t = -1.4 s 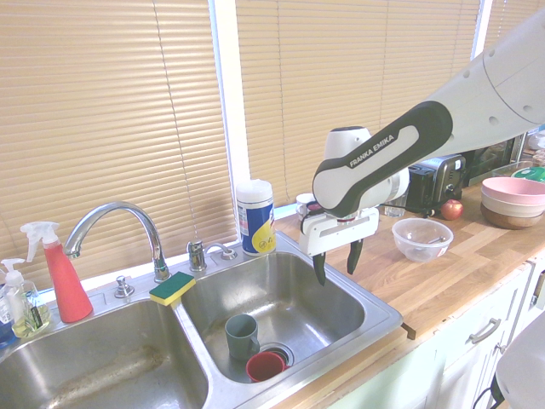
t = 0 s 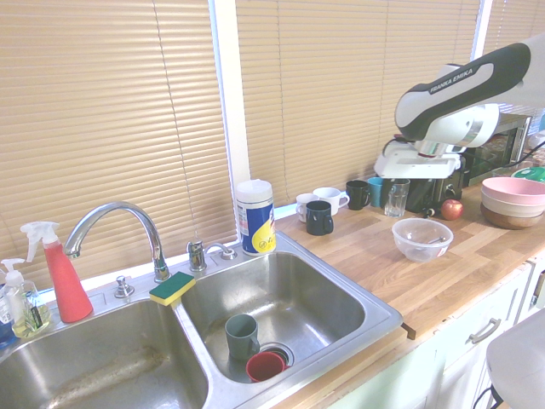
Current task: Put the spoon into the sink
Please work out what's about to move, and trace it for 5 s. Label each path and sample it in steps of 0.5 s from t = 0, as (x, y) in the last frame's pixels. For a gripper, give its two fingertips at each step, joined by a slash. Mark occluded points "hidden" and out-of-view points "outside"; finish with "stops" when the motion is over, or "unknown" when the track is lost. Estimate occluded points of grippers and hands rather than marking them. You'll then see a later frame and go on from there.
metal spoon: (427, 245) (427, 245) (427, 245) (427, 245) (427, 245) (427, 245) (427, 245) (427, 245) (427, 244) (429, 244) (433, 234)
robot gripper: (382, 207)/(412, 208) (400, 218)/(429, 217) (410, 225)/(436, 224) (416, 230)/(438, 229) (418, 234)/(439, 233) (416, 239)/(438, 238) (416, 244)/(437, 242) (420, 245)/(435, 243) (424, 246)/(434, 245) (427, 247)/(433, 246) (431, 239)/(436, 238)

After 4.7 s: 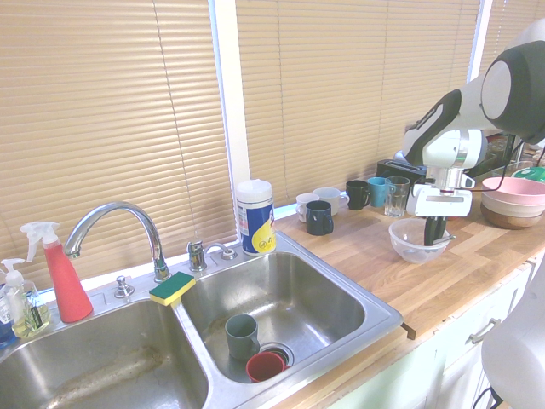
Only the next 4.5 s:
metal spoon: (430, 244) (436, 226) (400, 233) (352, 247) (317, 266) (299, 291) (282, 316) (278, 324) (279, 327) (283, 339)
robot gripper: (428, 247)/(433, 246) (434, 232)/(438, 231) (398, 241)/(402, 239) (351, 255)/(355, 253) (316, 274)/(320, 271) (299, 299)/(303, 296) (282, 325)/(286, 321) (278, 333)/(282, 329) (280, 336)/(284, 332) (277, 335)/(286, 327)

